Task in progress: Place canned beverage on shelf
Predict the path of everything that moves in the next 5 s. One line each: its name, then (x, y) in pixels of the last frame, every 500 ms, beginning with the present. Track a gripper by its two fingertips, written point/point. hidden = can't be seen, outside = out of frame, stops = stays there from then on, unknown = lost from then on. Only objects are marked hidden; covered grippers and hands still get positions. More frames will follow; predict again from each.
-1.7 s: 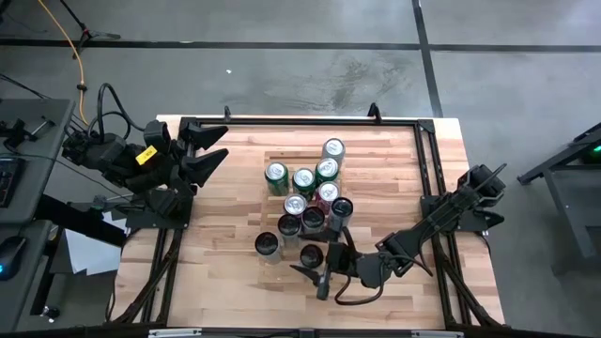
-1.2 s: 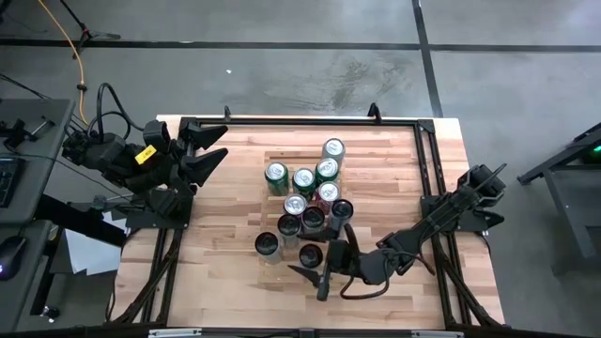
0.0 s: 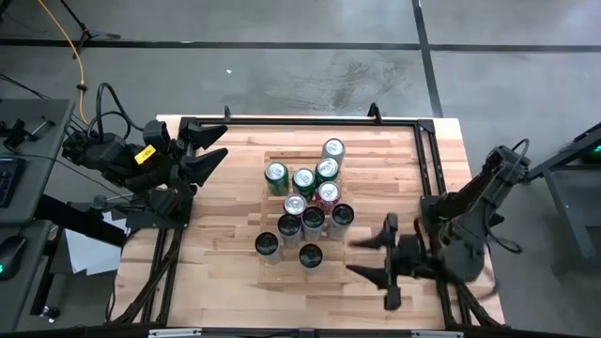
silver can with black top: (311, 259) (310, 258) (308, 257) (304, 256) (299, 253) stops
robot's right gripper: (345, 262)/(346, 241) (330, 282)/(331, 282) (319, 268)/(319, 268) (314, 258)/(314, 258) (307, 256)/(307, 256) (313, 263)/(313, 263) (354, 233)/(354, 233) (359, 184)/(359, 184) (345, 187)/(345, 187) (339, 194)/(339, 194) (346, 148)/(346, 148)

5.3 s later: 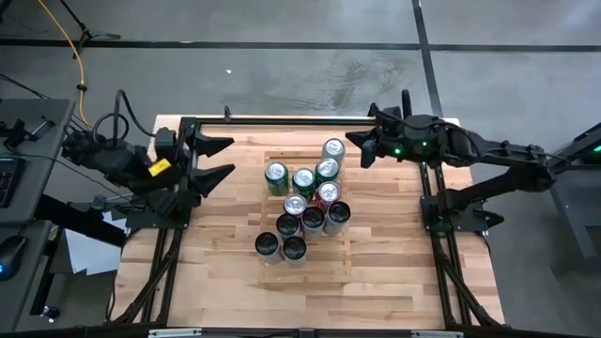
robot's left gripper: (234, 140)/(234, 164) (231, 112)/(245, 130) (230, 84)/(252, 94) (253, 105)/(258, 121) (231, 141)/(226, 168) (229, 158)/(220, 179) (226, 161)/(217, 177) (231, 169)/(229, 178) (234, 181)/(234, 181) stops
robot's right gripper: (346, 135)/(346, 135) (353, 113)/(353, 113) (358, 94)/(358, 94) (347, 114)/(347, 114) (351, 154)/(351, 154) (356, 183)/(356, 183) (359, 194)/(359, 194) (369, 192)/(369, 192) (377, 206)/(377, 206) stops

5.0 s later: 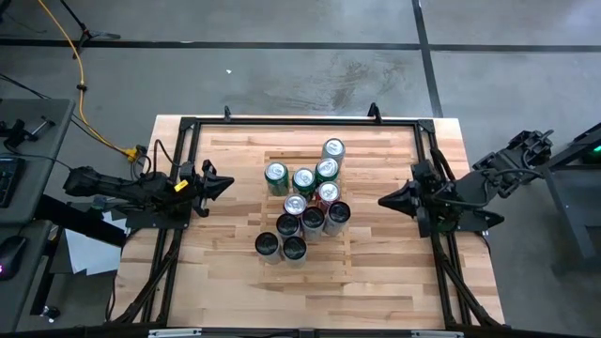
robot's right gripper: (378, 203)/(378, 203) (378, 203)/(378, 203) (378, 202)/(378, 202) (378, 203)/(378, 203) (378, 198)/(378, 198) (380, 198)/(380, 198) (379, 202)/(379, 202) (371, 209)/(371, 209) (377, 190)/(377, 190) (380, 200)/(380, 200) (351, 199)/(351, 199)

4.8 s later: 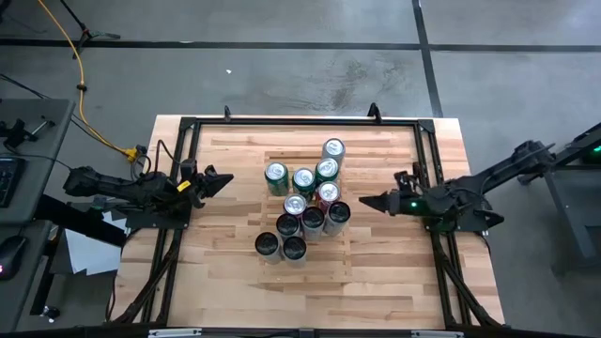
robot's left gripper: (233, 177)/(233, 177) (233, 177)/(233, 177) (233, 176)/(233, 177) (233, 174)/(233, 174) (233, 174)/(232, 174) (229, 171)/(229, 171) (243, 172)/(243, 172) (287, 181)/(286, 186) (290, 173)/(288, 199) (297, 177)/(292, 202) (286, 187)/(282, 204)
robot's right gripper: (359, 200)/(359, 200) (340, 200)/(340, 200) (338, 199)/(338, 199) (337, 201)/(337, 201) (330, 206)/(330, 206) (343, 191)/(343, 191) (359, 170)/(359, 170) (359, 173)/(359, 173) (358, 180)/(358, 180) stops

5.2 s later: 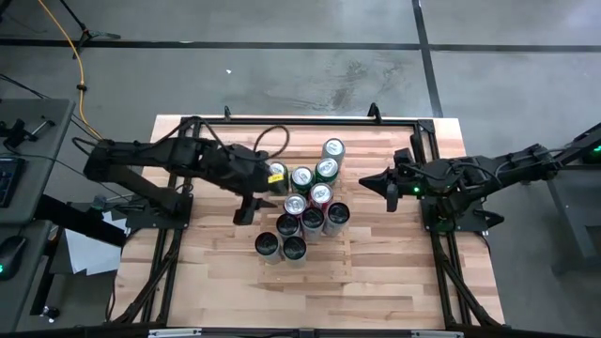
robot's left gripper: (279, 193)/(277, 206) (282, 190)/(281, 204) (287, 188)/(282, 210) (296, 192)/(290, 214) (296, 191)/(291, 213) (295, 192)/(292, 206) (293, 192)/(291, 201) (279, 182)/(279, 184) (249, 178)/(249, 178) (272, 203)/(272, 203) (285, 200)/(285, 200)

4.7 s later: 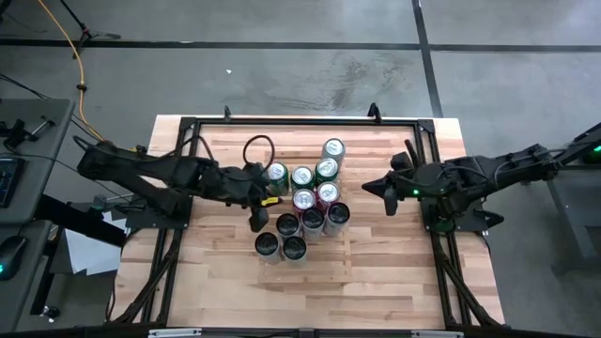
robot's left gripper: (281, 201)/(281, 201) (288, 197)/(288, 197) (289, 197)/(289, 197) (291, 198)/(291, 198) (297, 200)/(297, 200) (287, 183)/(287, 183) (249, 131)/(249, 131) (246, 183)/(246, 183) (249, 211)/(249, 211) (239, 248)/(239, 248) (222, 209)/(222, 209)
robot's right gripper: (361, 186)/(361, 186) (365, 188)/(365, 188) (364, 189)/(364, 189) (364, 189)/(364, 189) (364, 189)/(364, 189) (363, 188)/(363, 188) (359, 163)/(359, 163) (358, 161)/(358, 161) (357, 170)/(357, 170) (357, 195)/(357, 195) (341, 206)/(341, 206)

